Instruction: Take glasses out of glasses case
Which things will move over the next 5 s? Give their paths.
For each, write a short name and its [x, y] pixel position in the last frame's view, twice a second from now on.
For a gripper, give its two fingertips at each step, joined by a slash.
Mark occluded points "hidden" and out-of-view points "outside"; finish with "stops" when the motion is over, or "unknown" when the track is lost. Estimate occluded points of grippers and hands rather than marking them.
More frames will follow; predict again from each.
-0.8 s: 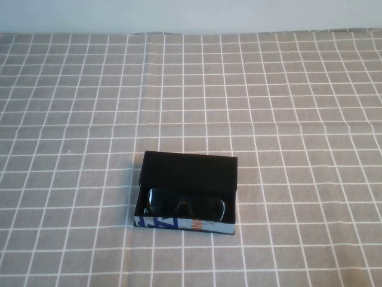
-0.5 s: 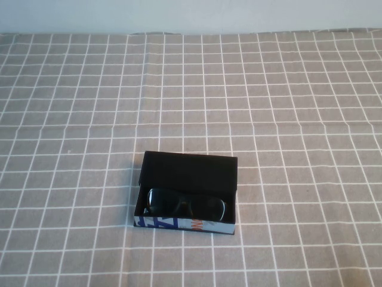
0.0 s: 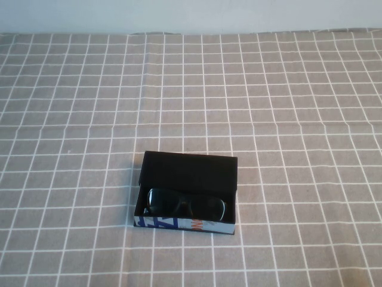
black glasses case with printed side: [186, 192] [186, 192] [186, 192] [186, 192] [187, 196] stops
robot's right gripper: outside outside outside [372, 219]/[372, 219] [245, 183]/[245, 183] [183, 211]/[189, 196] [184, 208]/[188, 187] [185, 213]/[189, 193] [184, 214]/[188, 194] stops

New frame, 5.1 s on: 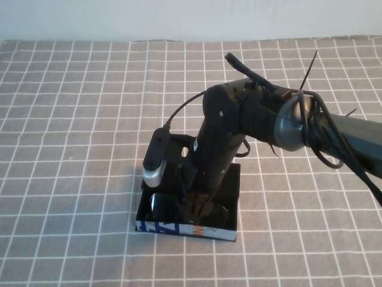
black-framed glasses: [189, 210] [189, 209] [189, 208] [192, 179] [215, 135] [281, 173] [276, 201] [275, 202] stops
black glasses case with printed side: [189, 199] [189, 197] [189, 197] [188, 195] [185, 189] stops
robot's right gripper: [185, 215]/[189, 195] [185, 215]/[189, 197] [187, 214]/[189, 205] [179, 189]/[180, 185] [206, 126]/[210, 123] [274, 174]/[278, 174] [270, 195]/[275, 196] [272, 202]/[291, 204] [327, 191]/[327, 191] [368, 230]/[368, 230] outside

